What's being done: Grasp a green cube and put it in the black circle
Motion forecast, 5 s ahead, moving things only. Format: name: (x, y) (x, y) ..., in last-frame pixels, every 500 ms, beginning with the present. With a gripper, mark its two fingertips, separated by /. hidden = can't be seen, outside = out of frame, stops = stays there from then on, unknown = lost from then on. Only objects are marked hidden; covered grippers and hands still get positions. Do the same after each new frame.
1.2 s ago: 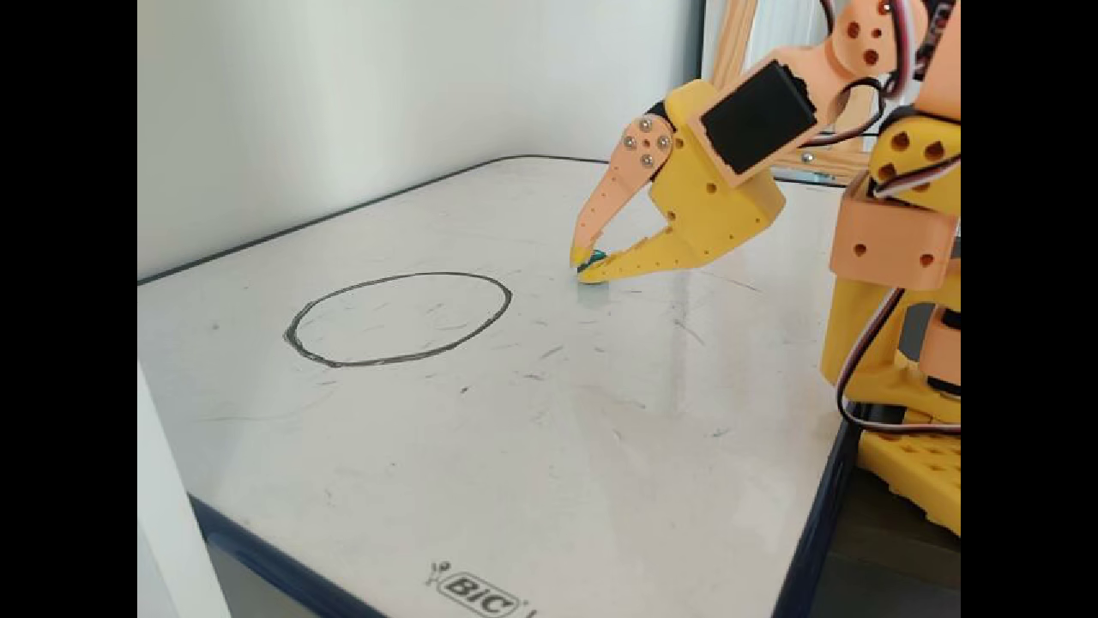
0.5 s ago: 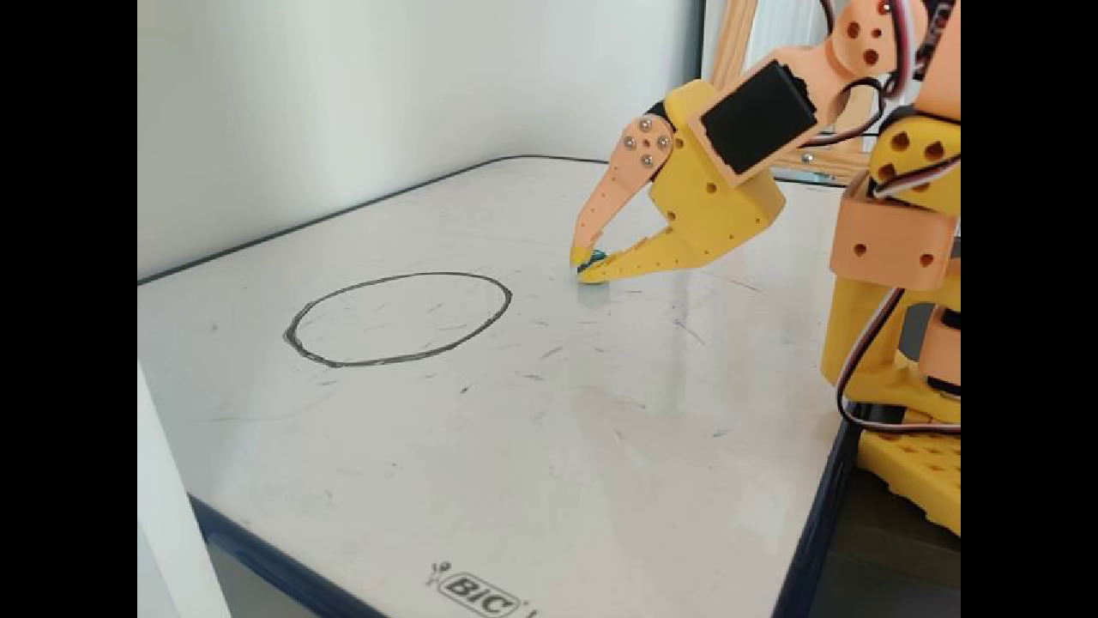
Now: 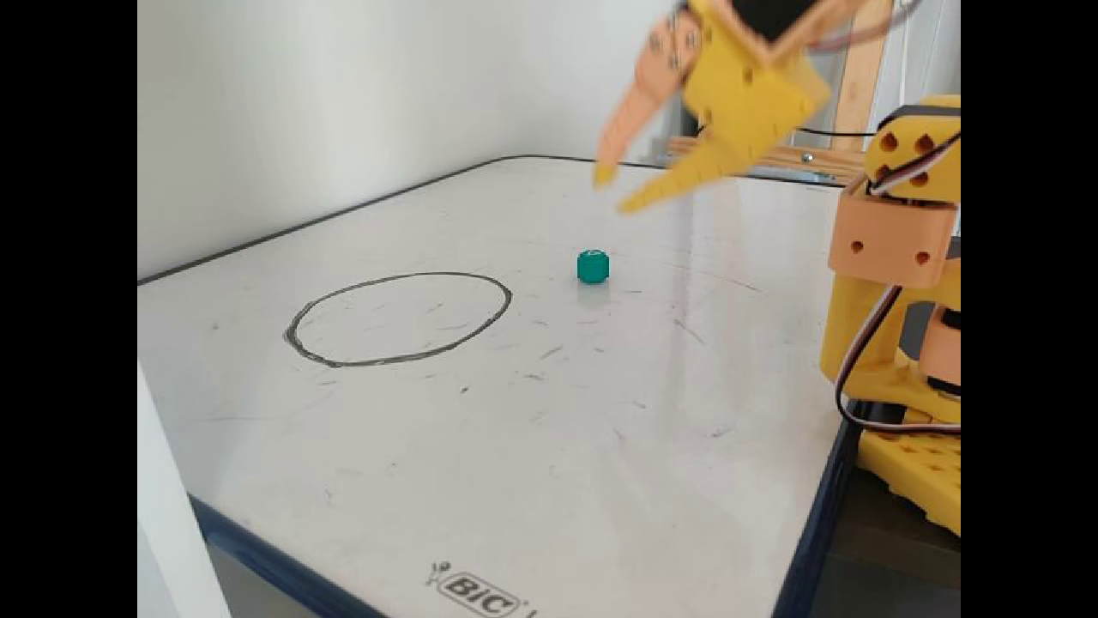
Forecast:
green cube: (592, 266) (592, 266) (592, 266) (592, 266) (592, 266) (592, 266) (592, 266) (527, 225) (443, 177) (392, 247) (396, 280)
gripper: (615, 203)/(606, 193) (611, 148)/(586, 133) (607, 198)/(575, 187) (609, 243)/(576, 235) (612, 260)/(580, 253) (607, 262)/(578, 255) (602, 270)/(581, 265) (584, 239)/(573, 236) (450, 188)/(438, 183) (398, 257)/(387, 251) (401, 288)/(391, 283)

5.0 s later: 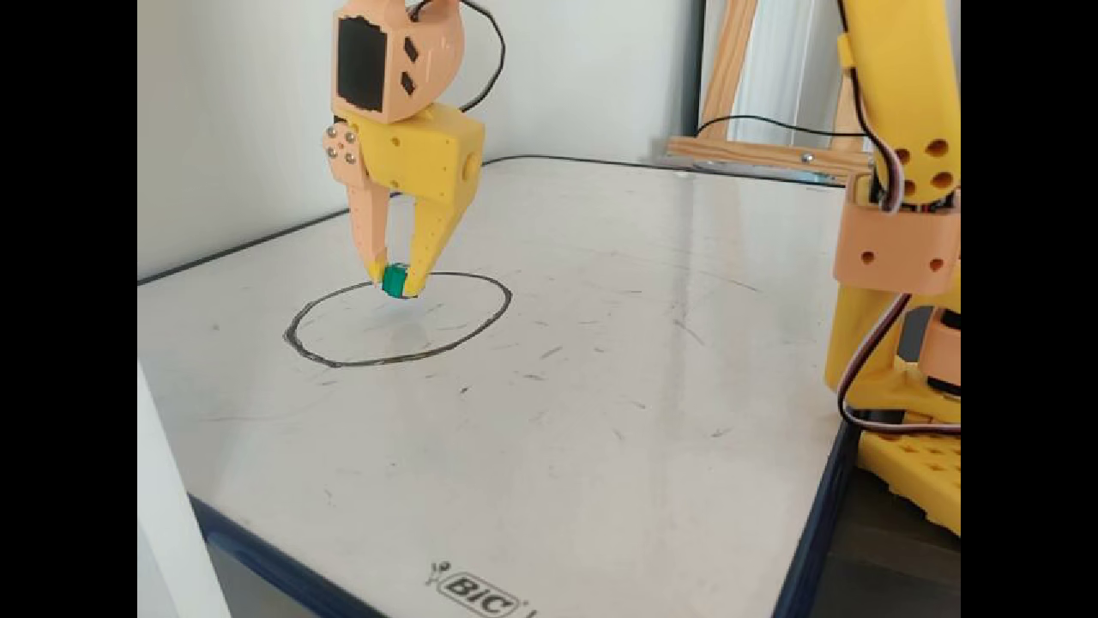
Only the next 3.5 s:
gripper: (401, 288)/(391, 283) (404, 295)/(394, 290) (405, 300)/(383, 290) (406, 117)/(392, 104) (574, 81)/(574, 81) (616, 224)/(616, 224) (627, 294)/(626, 294) (621, 313)/(621, 313)

